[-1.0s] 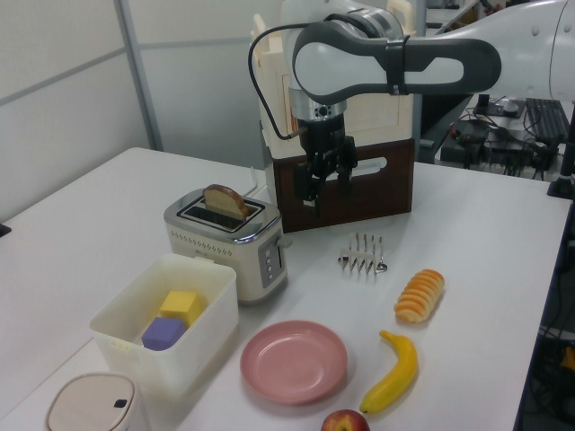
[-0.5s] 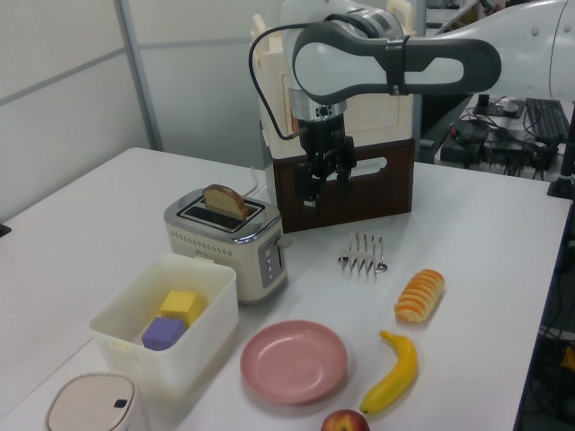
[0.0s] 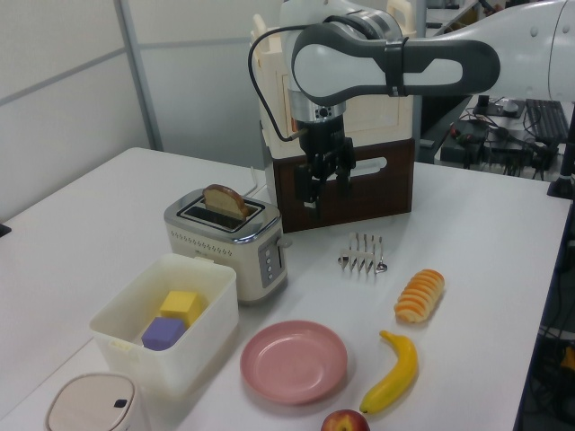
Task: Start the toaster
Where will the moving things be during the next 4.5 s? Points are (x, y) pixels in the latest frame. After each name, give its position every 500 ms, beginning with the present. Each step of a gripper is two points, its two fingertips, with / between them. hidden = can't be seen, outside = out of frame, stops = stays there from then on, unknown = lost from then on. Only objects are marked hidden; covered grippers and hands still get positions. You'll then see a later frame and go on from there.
gray toaster lever: (284, 242) (284, 242) (284, 242) (284, 242) (284, 242) (284, 242) (284, 244) (285, 258) (284, 248) (283, 242)
slice of bread: (226, 207) (226, 207) (226, 207) (226, 207) (226, 207) (226, 207) (227, 208) (230, 219) (224, 211) (222, 207)
gripper: (342, 196)/(315, 217) (329, 188)/(303, 209) (284, 182)/(257, 201) (262, 189)/(241, 203) (278, 218)/(277, 218) (290, 228)/(290, 229) (290, 244)/(290, 244) (293, 258)/(293, 258) (298, 271)/(298, 271) (303, 225)/(302, 226)

